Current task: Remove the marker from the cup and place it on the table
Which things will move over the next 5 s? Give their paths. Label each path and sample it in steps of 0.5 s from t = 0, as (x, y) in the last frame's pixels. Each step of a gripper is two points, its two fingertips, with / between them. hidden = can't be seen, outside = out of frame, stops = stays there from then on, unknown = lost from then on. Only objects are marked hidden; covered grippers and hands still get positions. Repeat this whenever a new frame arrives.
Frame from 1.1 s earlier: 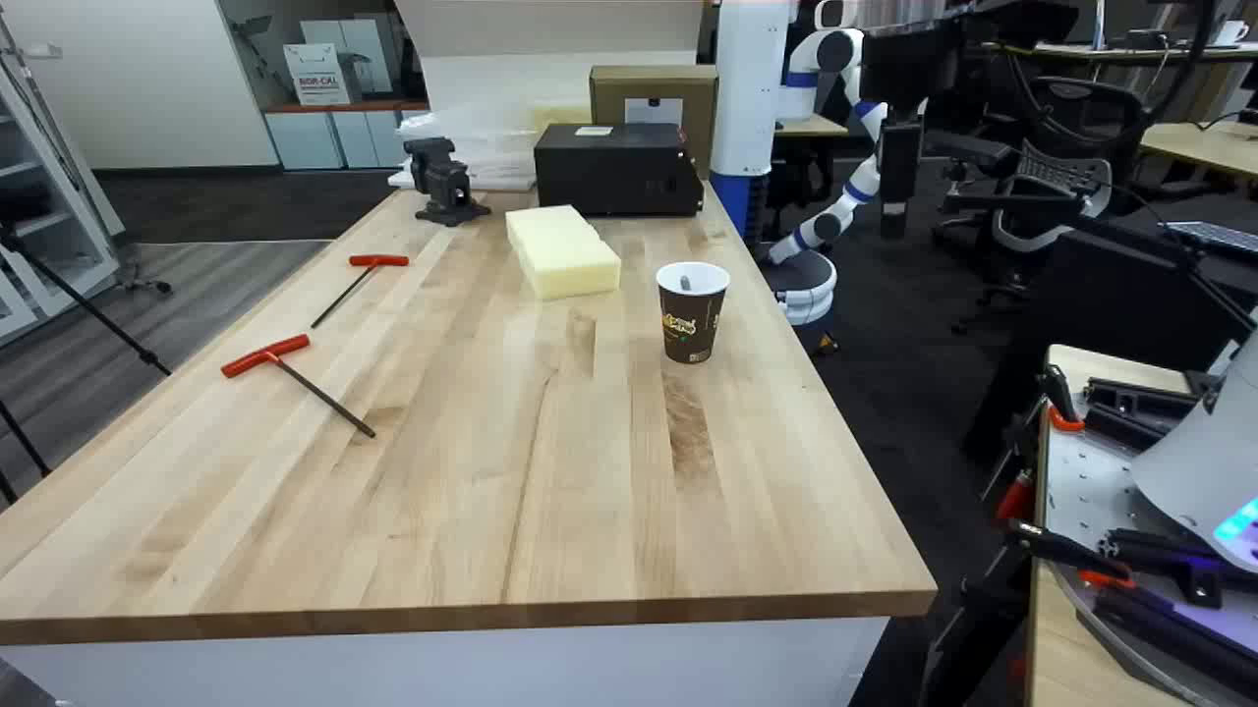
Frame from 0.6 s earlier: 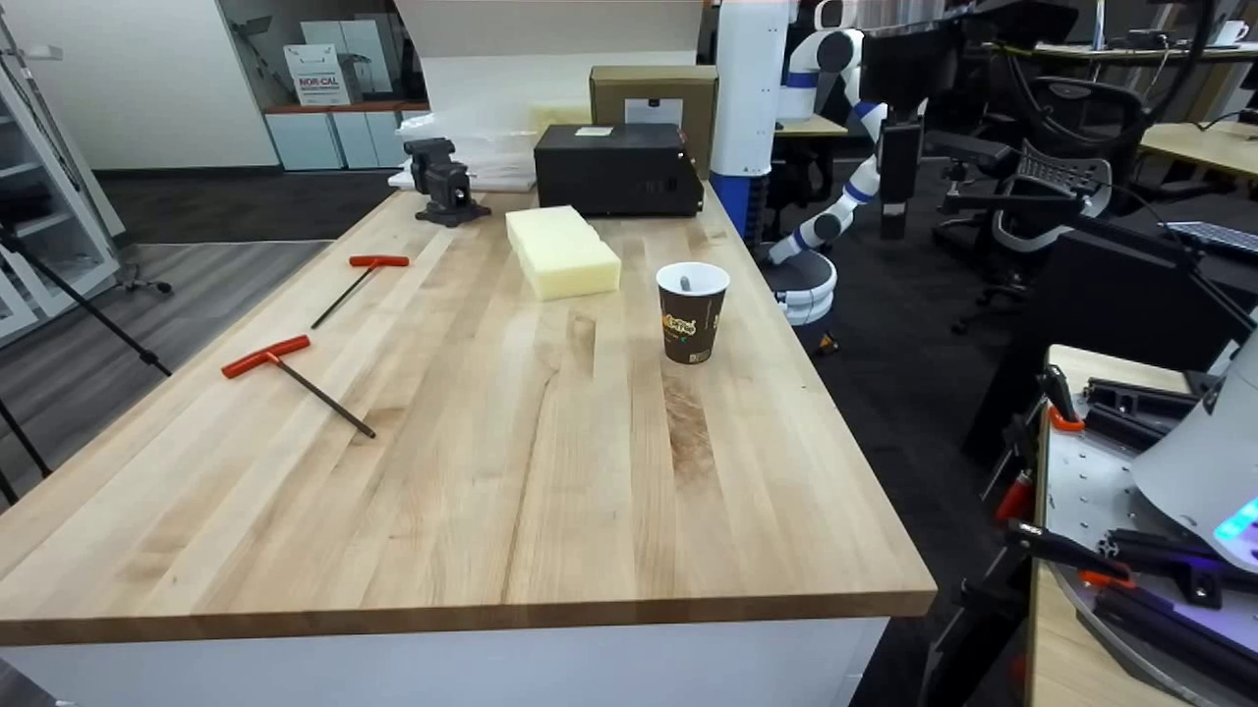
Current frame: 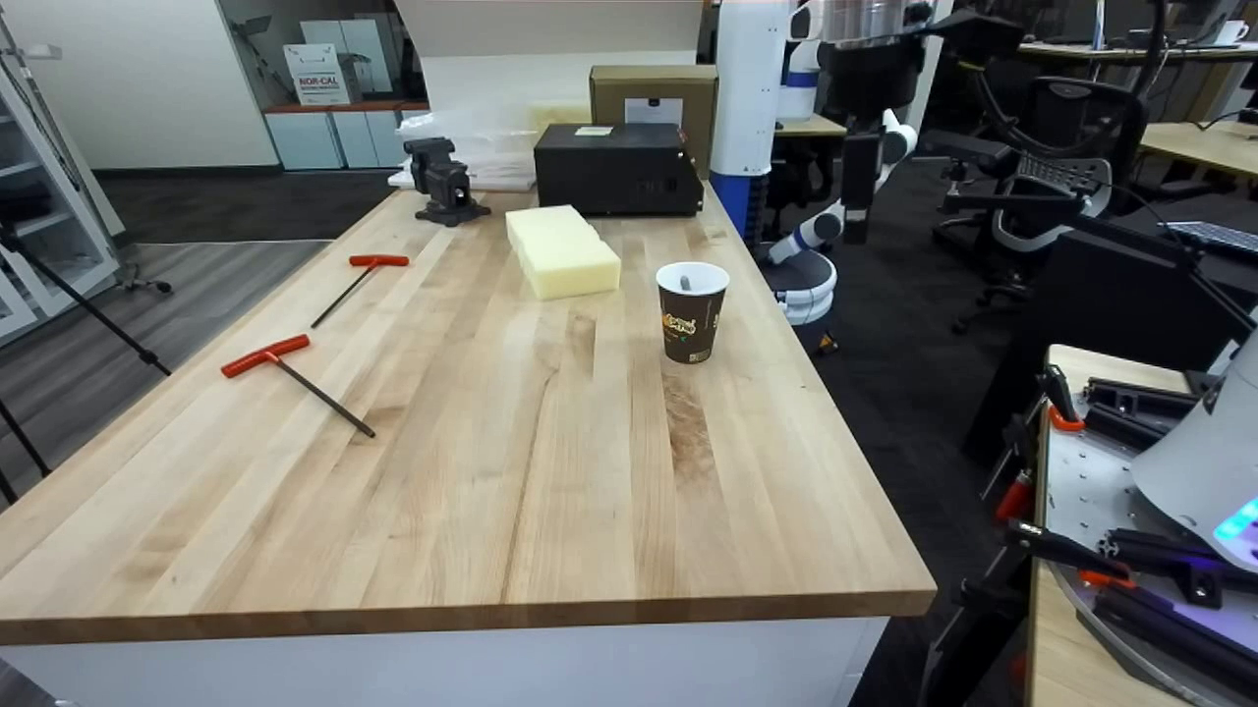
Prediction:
gray marker with black cap: (690, 316) (690, 316) (690, 316) (690, 316) (690, 316) (690, 316) (691, 316) (691, 316) (693, 316) (700, 311) (690, 291)
dark brown paper cup: (692, 312) (692, 312) (692, 312) (692, 312) (692, 312) (692, 312) (692, 312) (692, 312) (694, 316) (708, 342) (707, 341)
gripper: (859, 211)/(854, 241) (746, 233)/(734, 259) (697, 231)/(684, 254) (686, 234)/(673, 255) (685, 244)/(673, 265) (682, 252)/(673, 273) (684, 262)/(677, 285) (692, 279)/(688, 292) (691, 276)/(690, 281) (694, 267)/(694, 270) (685, 247)/(685, 250)

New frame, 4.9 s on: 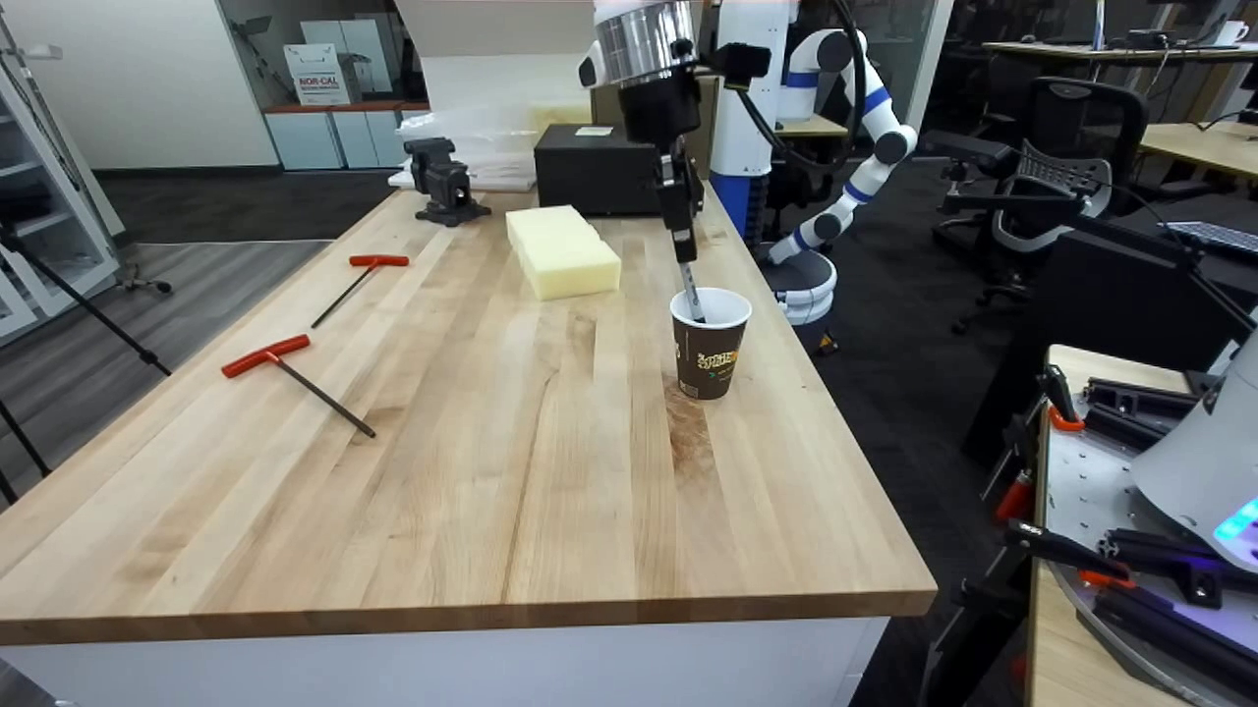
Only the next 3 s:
gray marker with black cap: (696, 304) (676, 256) (674, 235) (672, 229) (670, 219) (667, 228) (663, 240)
gripper: (687, 256)/(687, 259) (668, 205)/(668, 208) (671, 186)/(671, 189) (669, 180)/(668, 182) (665, 170)/(665, 173) (671, 186)/(670, 190) (669, 200)/(667, 204)

